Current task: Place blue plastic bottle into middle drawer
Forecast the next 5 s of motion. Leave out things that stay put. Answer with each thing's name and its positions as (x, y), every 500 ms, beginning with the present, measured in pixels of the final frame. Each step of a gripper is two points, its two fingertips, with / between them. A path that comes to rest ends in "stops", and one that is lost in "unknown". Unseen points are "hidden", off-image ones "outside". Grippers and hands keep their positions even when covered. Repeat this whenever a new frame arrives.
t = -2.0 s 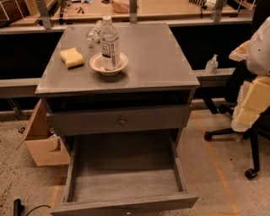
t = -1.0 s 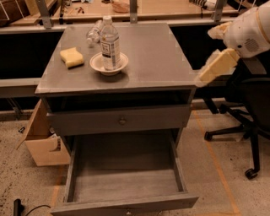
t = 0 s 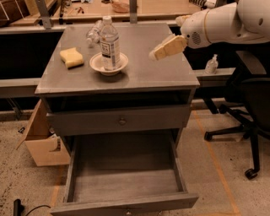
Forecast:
clear plastic bottle with blue and white label: (110, 46) (110, 46) (110, 46) (110, 46) (109, 45) (111, 42) (121, 37) (132, 34) (138, 36) (139, 42) (136, 54)
robot gripper: (151, 57)/(176, 20) (137, 58)/(163, 25) (121, 58)/(144, 28) (108, 56)/(130, 28) (100, 50)/(116, 28) (98, 41)/(108, 27) (108, 33)/(117, 22) (120, 28)/(128, 18) (126, 30)/(134, 21) (127, 36)/(135, 27) (126, 48)/(135, 38)

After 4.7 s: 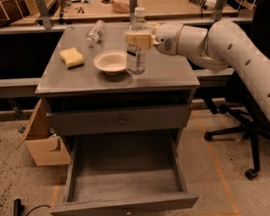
clear plastic bottle with blue and white label: (138, 43) (136, 57) (133, 64) (134, 66) (135, 71) (131, 74) (124, 89) (118, 107) (116, 111) (115, 124) (115, 136)
robot gripper: (126, 38)/(134, 28) (125, 51)/(134, 41) (124, 60)/(133, 50) (125, 61)/(133, 51) (127, 63)/(135, 55) (122, 68)/(129, 58) (112, 85)/(119, 72) (106, 108)/(111, 92) (105, 111)/(110, 95) (105, 125)/(109, 109) (105, 138)/(109, 123)

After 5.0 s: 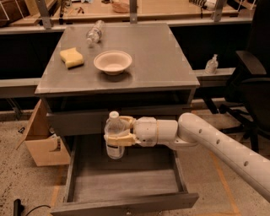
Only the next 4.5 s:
clear plastic bottle with blue and white label: (115, 136) (118, 146) (121, 154) (118, 157) (114, 161) (110, 165) (108, 170) (110, 172) (114, 174) (114, 176)
robot gripper: (105, 138)/(109, 123) (109, 148)/(112, 133) (111, 157)/(115, 142) (109, 161)/(112, 146) (106, 165)/(108, 150) (102, 169)/(105, 155) (100, 174)/(103, 159) (101, 178)/(105, 158) (105, 188)/(111, 152) (114, 184)/(123, 153)

